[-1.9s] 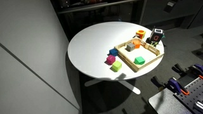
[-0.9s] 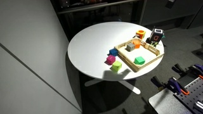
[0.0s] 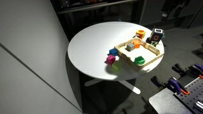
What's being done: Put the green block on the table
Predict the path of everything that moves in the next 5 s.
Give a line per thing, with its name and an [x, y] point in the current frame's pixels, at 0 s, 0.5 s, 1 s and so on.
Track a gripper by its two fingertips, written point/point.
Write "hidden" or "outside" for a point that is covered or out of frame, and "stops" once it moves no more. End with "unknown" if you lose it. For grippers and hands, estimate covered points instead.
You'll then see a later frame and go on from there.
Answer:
black robot gripper: [163, 21]/[175, 17] [158, 30]/[171, 27] [155, 32]/[168, 29] [153, 35]/[165, 32] [149, 42]/[161, 38] [145, 49]/[155, 45] [142, 55]/[153, 51] [139, 58]/[150, 53] [137, 60]/[148, 55] [136, 62]/[146, 57] [137, 62]/[144, 59]

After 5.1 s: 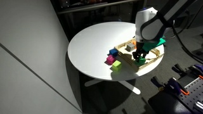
green block: [140, 61] [140, 59] [137, 55] [132, 51] [128, 52] [125, 58] [124, 63] stops
black robot gripper: [138, 62]/[144, 59] [137, 60]/[143, 56] [134, 55]/[140, 51] [130, 52]/[136, 48] [126, 53]/[132, 49] [123, 58]/[129, 54] [122, 58]/[132, 53] [129, 56]/[139, 50] [136, 53]/[146, 48] [142, 50]/[153, 45] [146, 44]/[157, 39]

